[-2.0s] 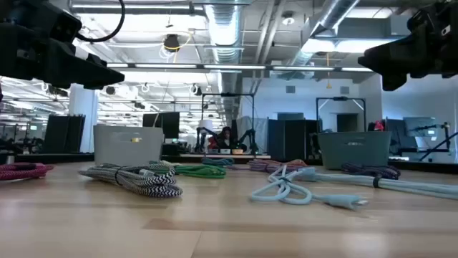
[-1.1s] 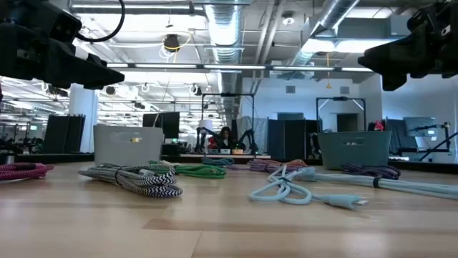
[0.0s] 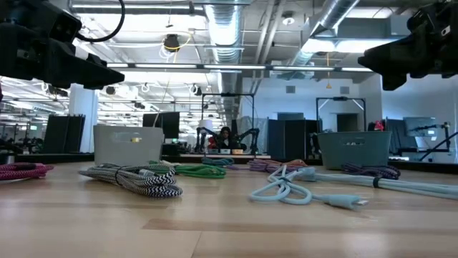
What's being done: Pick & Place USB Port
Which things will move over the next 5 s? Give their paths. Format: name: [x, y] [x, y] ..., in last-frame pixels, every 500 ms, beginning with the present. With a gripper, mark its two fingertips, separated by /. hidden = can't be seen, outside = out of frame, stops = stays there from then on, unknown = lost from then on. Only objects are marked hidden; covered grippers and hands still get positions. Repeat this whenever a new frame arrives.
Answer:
robot's left gripper: [123, 78]/[110, 76] [123, 78]/[110, 75] [124, 77]/[111, 75] [124, 74]/[112, 70] [125, 72]/[113, 69] [125, 72]/[113, 69] [125, 70]/[113, 66] [125, 70]/[114, 66] [122, 69]/[121, 69] [126, 73]/[126, 73] [129, 75]/[129, 75]
robot's right gripper: [363, 54]/[358, 60] [363, 51]/[358, 57] [363, 51]/[358, 57] [363, 50]/[358, 57] [363, 49]/[358, 57] [363, 49]/[358, 57] [363, 49]/[358, 57] [363, 50]/[358, 58] [361, 61]/[361, 61] [361, 61]/[361, 61] [355, 69]/[355, 69]

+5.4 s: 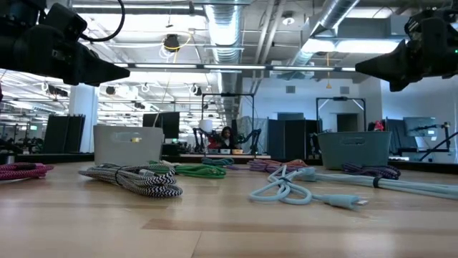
robot's right gripper: [355, 69]/[355, 69] [355, 68]/[355, 68] [359, 69]/[359, 69] [327, 71]/[327, 71] [281, 96]/[281, 96] [273, 124]/[273, 124] [274, 125]/[276, 124] [272, 143]/[280, 142] [273, 171]/[280, 167] [271, 171]/[279, 169] [274, 170]/[274, 170]

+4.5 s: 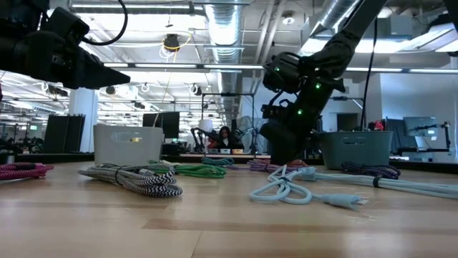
red cable bundle: [279, 164] [279, 164] [279, 164] [279, 164] [279, 164] [279, 164] [268, 160] [268, 115] [302, 100] [336, 115] [353, 123]
robot's right gripper: [271, 171]/[279, 169] [274, 170]/[274, 170] [274, 139]/[276, 139] [273, 141]/[281, 143] [280, 154]/[287, 155] [278, 174]/[283, 173] [272, 166]/[273, 166] [263, 113]/[263, 113] [306, 97]/[307, 97] [343, 121]/[344, 121] [354, 124]/[354, 123]

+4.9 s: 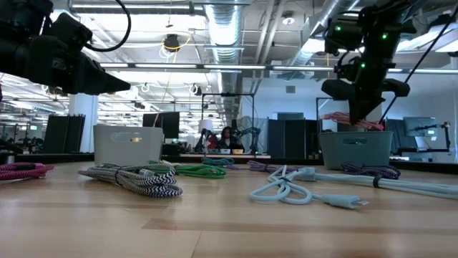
red cable bundle: [351, 121] [359, 131] [364, 138] hidden hidden hidden hidden hidden hidden hidden hidden
robot's right gripper: [353, 123]/[353, 123] [363, 138]/[363, 138] [359, 146]/[359, 146] [354, 149]/[356, 148] [344, 138]/[351, 137] [301, 99]/[305, 101] [265, 70]/[266, 73] [283, 102]/[284, 104] [301, 109]/[300, 111] [319, 120]/[319, 122] [309, 108]/[311, 111]

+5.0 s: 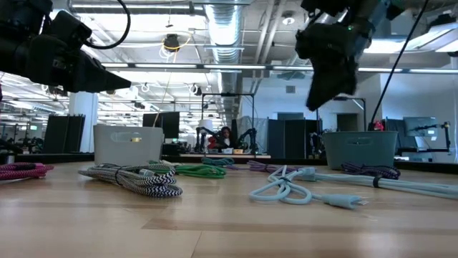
dark purple cable bundle: [371, 171] [371, 171] [371, 171] [371, 171] [373, 171] [362, 166] [309, 108] [268, 97] [244, 81] [218, 79] [193, 77]
robot's left gripper: [130, 85]/[130, 85] [130, 85]/[130, 85] [130, 85]/[130, 85] [130, 85]/[129, 85] [130, 85]/[129, 85] [130, 85]/[130, 85] [134, 78]/[133, 78] [145, 59]/[145, 59] [154, 78]/[155, 77] [163, 86]/[163, 82] [166, 77]/[165, 70]
robot's right gripper: [309, 108]/[311, 111] [369, 118]/[373, 119] [354, 122]/[369, 127] [355, 149]/[369, 154] [366, 182]/[380, 186] [354, 166]/[354, 166] [306, 109]/[306, 109] [265, 101]/[265, 101] [240, 86]/[240, 86] [189, 84]/[189, 84] [169, 80]/[169, 80]

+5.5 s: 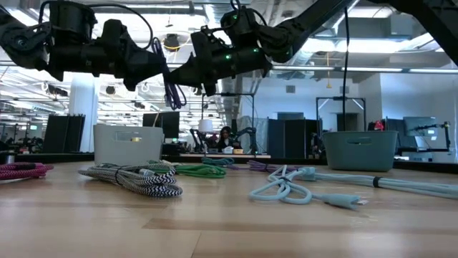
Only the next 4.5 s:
dark purple cable bundle: [167, 75] [167, 75] [167, 75] [160, 89] [153, 103] [144, 120] [136, 133] [136, 134] hidden hidden
robot's left gripper: [167, 69]/[166, 62] [166, 64]/[166, 61] [166, 63]/[166, 62] [164, 68]/[164, 67] [150, 93]/[151, 92] [143, 111]/[143, 110] [136, 128]/[137, 127] [137, 125]/[139, 122] [136, 125]/[142, 119] [146, 106]/[151, 101]
robot's right gripper: [167, 78]/[167, 78] [166, 77]/[166, 77] [166, 75]/[167, 78] [187, 67]/[188, 70] [221, 58]/[222, 60] [257, 55]/[258, 56] [276, 41]/[277, 43] [279, 41]/[280, 43] [280, 45]/[281, 46] [290, 39]/[291, 41]

